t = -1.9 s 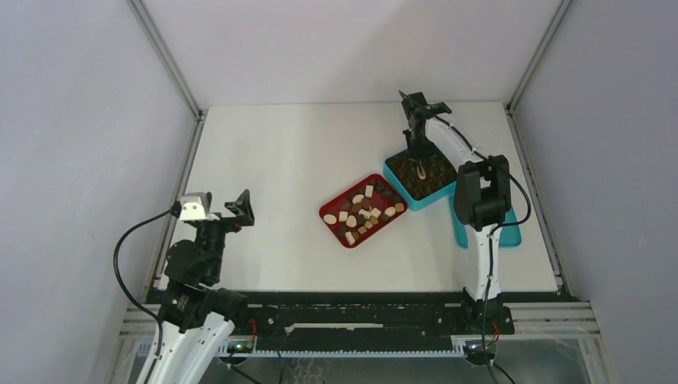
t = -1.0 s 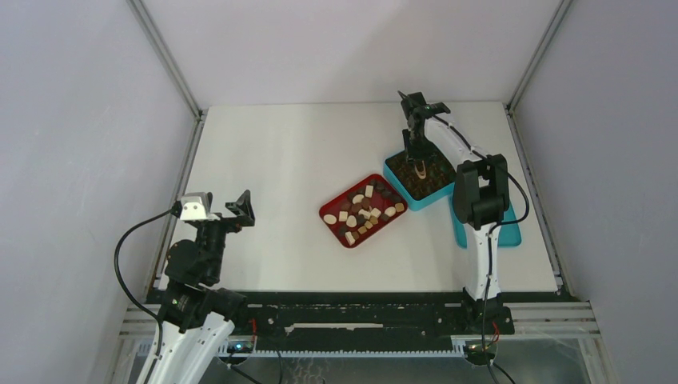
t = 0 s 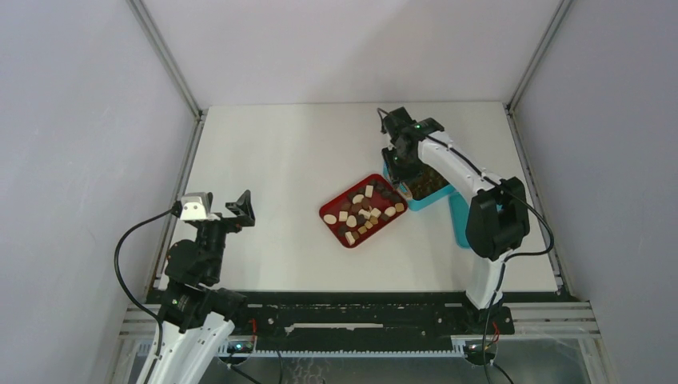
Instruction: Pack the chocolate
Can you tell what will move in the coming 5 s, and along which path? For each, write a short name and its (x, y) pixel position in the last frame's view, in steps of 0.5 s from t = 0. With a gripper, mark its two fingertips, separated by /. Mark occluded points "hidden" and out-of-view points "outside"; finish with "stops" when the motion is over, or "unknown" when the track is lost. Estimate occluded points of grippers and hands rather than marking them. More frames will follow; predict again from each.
wooden tongs: (403, 188) (382, 202) (379, 207) (379, 211) (379, 213) (378, 214) (385, 208) (403, 189) (415, 176) stops
robot's right gripper: (396, 187)/(405, 184) (374, 207)/(383, 203) (372, 217)/(380, 213) (378, 214)/(386, 210) (373, 213)/(382, 209) (373, 214)/(381, 210) (378, 208)/(379, 208) (398, 187)/(400, 186) (415, 168)/(416, 168) (410, 172)/(414, 171) (408, 173)/(416, 171)

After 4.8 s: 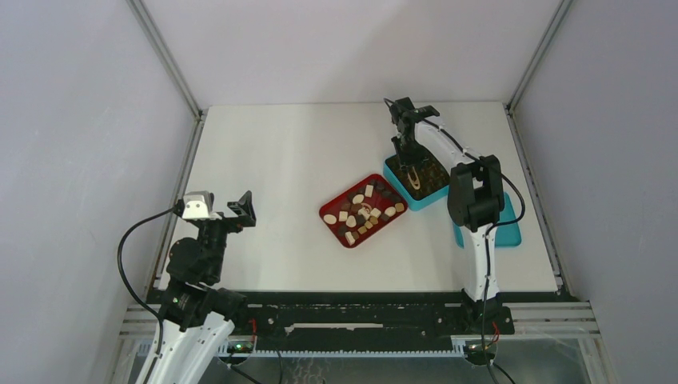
wooden tongs: (412, 176) (412, 176) (411, 175) (398, 179) (380, 185) (363, 191) (356, 193) stops
robot's left gripper: (214, 193)/(248, 190) (214, 193)/(249, 191) (224, 194)/(257, 192) (243, 188)/(270, 184) (270, 177)/(290, 170) (305, 173)/(321, 164) (330, 173)/(341, 164) (346, 175)/(354, 168) (353, 168)/(354, 167) stops
robot's right gripper: (408, 173)/(415, 171) (407, 173)/(416, 171) (406, 172)/(415, 169) (392, 179)/(402, 176) (373, 187)/(382, 183) (357, 189)/(365, 184) (347, 191)/(355, 187) (348, 191)/(355, 186) (348, 188)/(356, 183) (349, 192)/(358, 186) (351, 196)/(360, 189)

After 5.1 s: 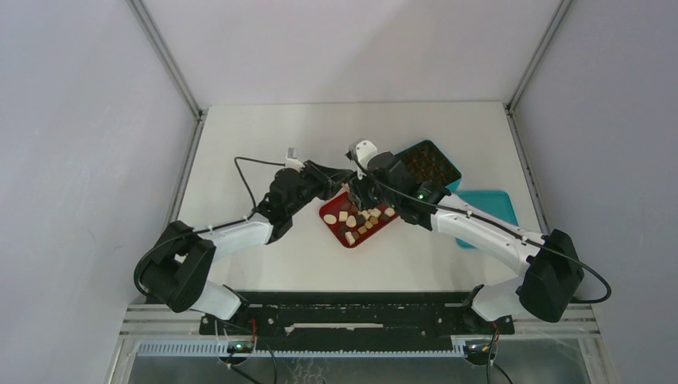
wooden tongs: (355, 197) (354, 197) (354, 197) (354, 197) (359, 197) (365, 198) (370, 199) (371, 199) (373, 199) (374, 200) (378, 199)
robot's left gripper: (351, 173)/(352, 171) (350, 175)/(351, 173) (351, 175)/(351, 173) (351, 175)/(351, 172) (353, 174)/(353, 171) (334, 181)/(340, 168) (283, 181)/(307, 169) (223, 182)/(257, 176) (209, 185)/(245, 179) stops
robot's right gripper: (351, 196)/(360, 189) (350, 196)/(359, 189) (349, 196)/(358, 189) (351, 194)/(357, 189) (353, 192)/(360, 187) (362, 201)/(368, 197) (380, 206)/(386, 202) (376, 202)/(382, 199) (371, 199)/(379, 196) (377, 199)/(384, 196) (379, 200)/(387, 197)

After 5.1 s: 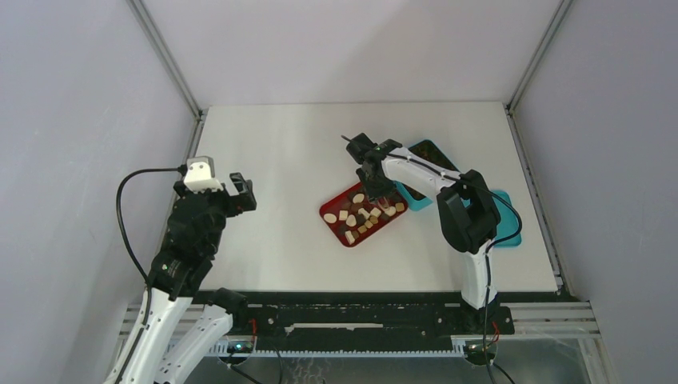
wooden tongs: (379, 198) (380, 197) (381, 200) (381, 201) (376, 201) (366, 200) (352, 201) (349, 201) (347, 200) (348, 196) (349, 192)
robot's left gripper: (214, 186)/(249, 180) (216, 187)/(251, 182) (216, 187)/(251, 182) (217, 187)/(252, 182) (222, 187)/(255, 182) (259, 193)/(285, 185) (301, 189)/(320, 180) (325, 186)/(339, 177) (338, 174)/(341, 171) stops
robot's right gripper: (378, 201)/(387, 197) (375, 197)/(384, 193) (376, 200)/(385, 196) (380, 201)/(389, 197) (372, 204)/(380, 200) (360, 199)/(368, 195) (350, 203)/(358, 198) (342, 201)/(350, 195) (341, 202)/(348, 196) (343, 200)/(353, 192) (343, 196)/(355, 185)

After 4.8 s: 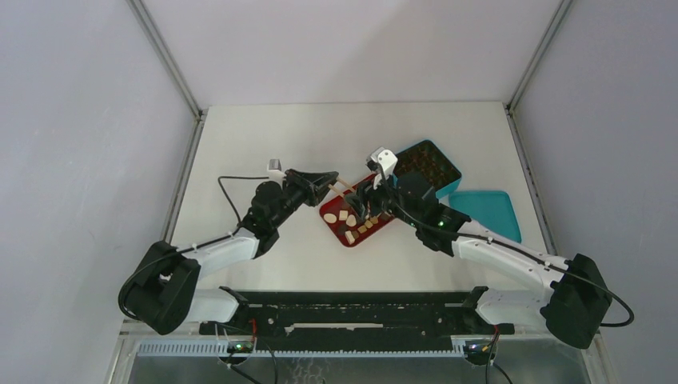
wooden tongs: (349, 193) (349, 192) (349, 193) (358, 197) (369, 200) (374, 202) (376, 202) (373, 202) (371, 203) (375, 197) (390, 177)
robot's left gripper: (337, 175)/(337, 173) (337, 174)/(337, 173) (338, 174)/(338, 173) (328, 191)/(332, 177) (277, 183)/(300, 172) (237, 178)/(271, 177) stops
robot's right gripper: (345, 196)/(357, 186) (342, 198)/(353, 187) (346, 195)/(351, 190) (358, 199)/(363, 194) (376, 202)/(382, 199) (382, 208)/(387, 205) (382, 209)/(389, 205) (379, 214)/(387, 209) (378, 213)/(386, 208) (381, 210)/(387, 206) (394, 172)/(401, 169)

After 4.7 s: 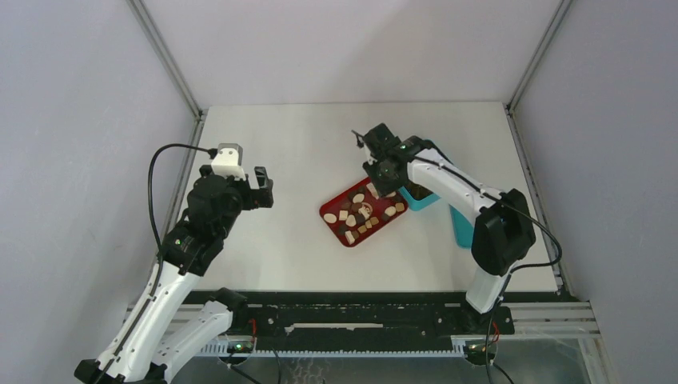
wooden tongs: (379, 191) (400, 163) (399, 163) (398, 163) (402, 168) (393, 194) (386, 208) (384, 209) (383, 210) (384, 206) (399, 192)
robot's right gripper: (384, 194)/(390, 191) (399, 165)/(406, 162) (397, 166)/(404, 164) (396, 166)/(407, 163) (399, 169)/(408, 167) (390, 199)/(397, 196) (388, 217)/(396, 213) (386, 216)/(393, 212) (386, 218)/(393, 214) (385, 214)/(391, 211) (396, 197)/(403, 194)

